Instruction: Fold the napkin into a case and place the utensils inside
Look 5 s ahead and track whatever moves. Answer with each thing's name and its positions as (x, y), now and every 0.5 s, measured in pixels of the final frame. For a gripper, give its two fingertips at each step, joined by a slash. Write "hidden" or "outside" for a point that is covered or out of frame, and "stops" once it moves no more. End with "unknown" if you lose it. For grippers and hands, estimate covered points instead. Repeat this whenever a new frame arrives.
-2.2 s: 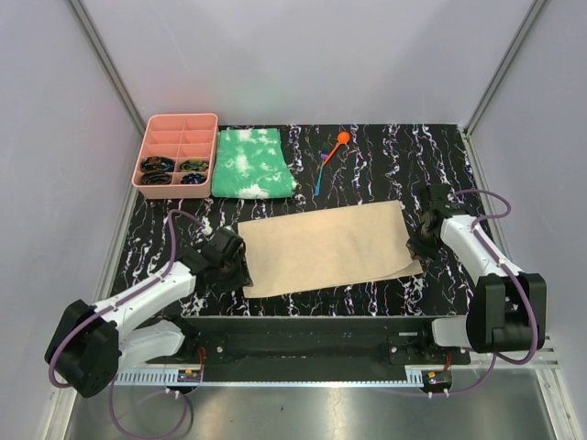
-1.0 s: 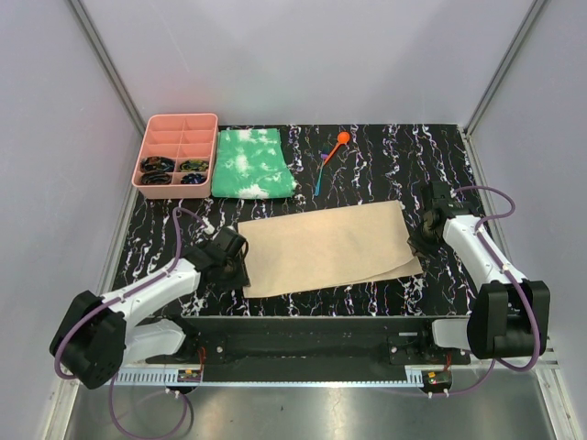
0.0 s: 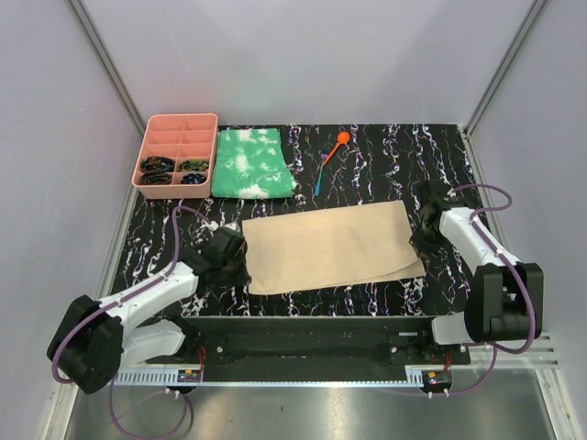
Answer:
left gripper: (248, 283)/(251, 279) (247, 285)/(251, 280) (247, 284)/(251, 280) (250, 283)/(255, 279) (260, 281)/(266, 277) (259, 273)/(266, 268) (305, 258)/(313, 255) (358, 272)/(364, 268) (376, 281)/(383, 278) stops
right gripper: (414, 251)/(418, 256) (416, 263)/(421, 268) (418, 273)/(423, 278) (417, 274)/(423, 280) (412, 259)/(418, 265) (405, 240)/(411, 245) (405, 256)/(410, 260) (405, 256)/(410, 260) (405, 256)/(410, 261) stops

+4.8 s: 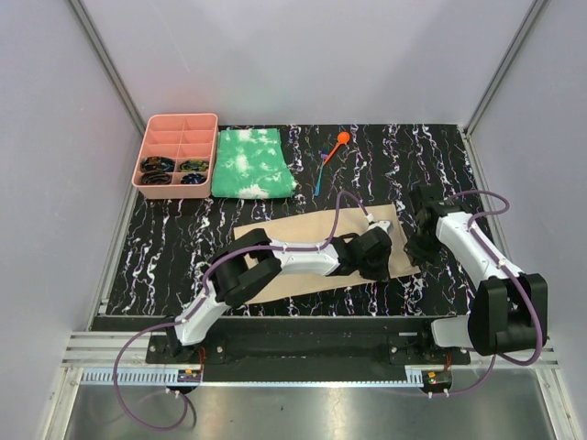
left gripper: (383, 281)/(390, 278) (374, 281)/(381, 277) (364, 280)/(372, 277) (333, 275)/(340, 272) (299, 270)/(306, 266) (265, 264)/(272, 261) (267, 250)/(274, 246) (286, 263)/(297, 259) (289, 270)/(300, 265) (286, 259)/(297, 254) (277, 253)/(284, 249)
right gripper: (408, 260)/(414, 266) (406, 253)/(414, 261) (404, 246)/(415, 257) (399, 232)/(409, 241) (393, 217)/(403, 223) (387, 202)/(398, 205) (386, 215)/(405, 219) (391, 228)/(407, 232) (394, 230)/(404, 234) (395, 230)/(399, 233) (386, 222)/(390, 225)

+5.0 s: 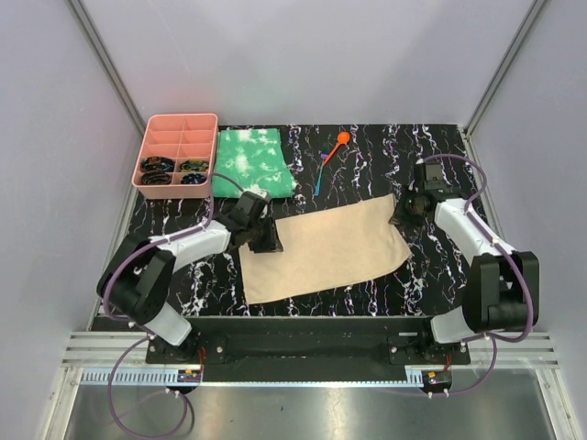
beige cloth napkin: (322, 249) (308, 254) (302, 258) (297, 260) (294, 262) (294, 262) (293, 263) (293, 264) stops
left gripper: (276, 253)/(283, 249) (281, 255)/(289, 251) (268, 264)/(275, 261) (260, 271)/(266, 267) (257, 273)/(263, 268) (254, 270)/(259, 266) (253, 270)/(259, 267) (253, 270)/(259, 267) (252, 271)/(258, 267) (250, 273)/(256, 269) (250, 252)/(261, 244)
right gripper: (390, 222)/(393, 225) (344, 228)/(348, 231) (309, 234)/(312, 236) (285, 238)/(288, 240) (273, 241)/(277, 242) (270, 243)/(273, 245) (265, 247)/(269, 249) (262, 254)/(265, 256) (258, 257)/(262, 258) (255, 257)/(260, 258) (269, 248)/(289, 248)

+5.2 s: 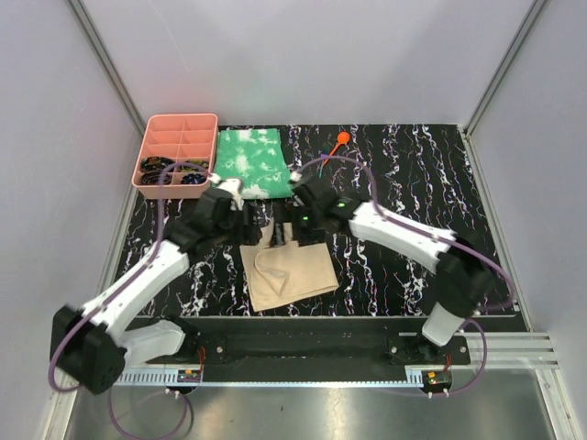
beige cloth napkin: (288, 265) (288, 263) (287, 261) (287, 259) (284, 259) (285, 258) (295, 257) (295, 257) (295, 256) (296, 256) (301, 259)
left gripper: (249, 245)/(262, 236) (254, 248)/(265, 242) (259, 250)/(267, 247) (263, 252)/(269, 251) (258, 247)/(267, 244) (268, 249)/(278, 245) (303, 258)/(315, 256) (298, 274)/(307, 275) (279, 298)/(286, 299) (280, 280)/(288, 281) (287, 277)/(296, 277)
right gripper: (273, 246)/(298, 245) (284, 250)/(304, 250) (294, 255)/(309, 255) (304, 259)/(315, 260) (306, 262)/(314, 263) (314, 261)/(319, 263) (328, 245)/(334, 247) (324, 253)/(330, 255) (328, 256)/(333, 257) (324, 261)/(329, 262) (328, 261)/(334, 262)

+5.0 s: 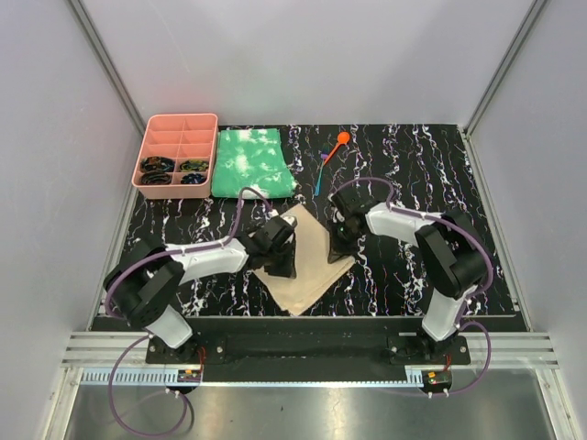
beige cloth napkin: (301, 259) (301, 256) (300, 255) (300, 255) (300, 255) (299, 255) (299, 255) (300, 254) (302, 252) (303, 243) (303, 229)
left gripper: (287, 277)/(295, 278) (301, 267)/(316, 265) (255, 268)/(270, 263) (248, 282)/(261, 277) (251, 284)/(263, 279) (254, 286)/(262, 280) (256, 284)/(260, 280) (258, 278)/(260, 274) (261, 253)/(263, 249) (264, 203)/(267, 200) (265, 182)/(267, 179)
right gripper: (328, 261)/(334, 262) (331, 242)/(343, 241) (331, 274)/(346, 280) (330, 286)/(344, 292) (327, 288)/(341, 293) (326, 287)/(336, 292) (328, 288)/(333, 291) (327, 279)/(330, 280) (329, 248)/(331, 249) (334, 194)/(336, 196) (330, 167)/(333, 169)

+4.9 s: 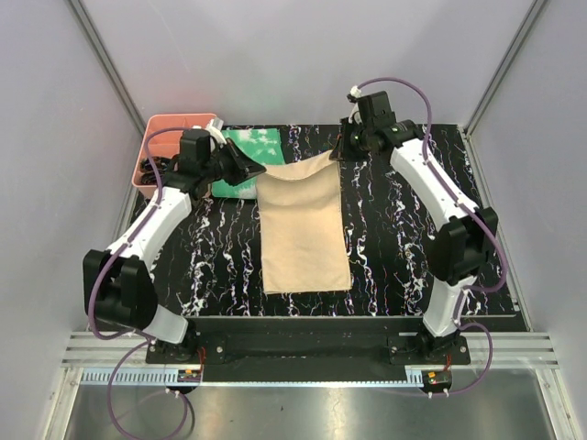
beige cloth napkin: (303, 225) (305, 242) (305, 250) (304, 253) (305, 254) (306, 255) (308, 248) stops
left gripper: (263, 171)/(266, 169) (270, 219)/(273, 216) (271, 261)/(274, 258) (270, 280)/(273, 276) (274, 288)/(277, 284) (280, 295)/(284, 291) (274, 274)/(277, 271) (268, 267)/(271, 264) (269, 280)/(273, 276) (262, 280)/(270, 275) (260, 276)/(269, 271)
right gripper: (329, 158)/(332, 159) (335, 199)/(338, 201) (336, 247)/(340, 248) (339, 266)/(343, 268) (343, 273)/(346, 275) (346, 278)/(349, 280) (340, 260)/(344, 262) (339, 255)/(343, 257) (344, 270)/(348, 272) (343, 275)/(354, 279) (340, 270)/(351, 273)

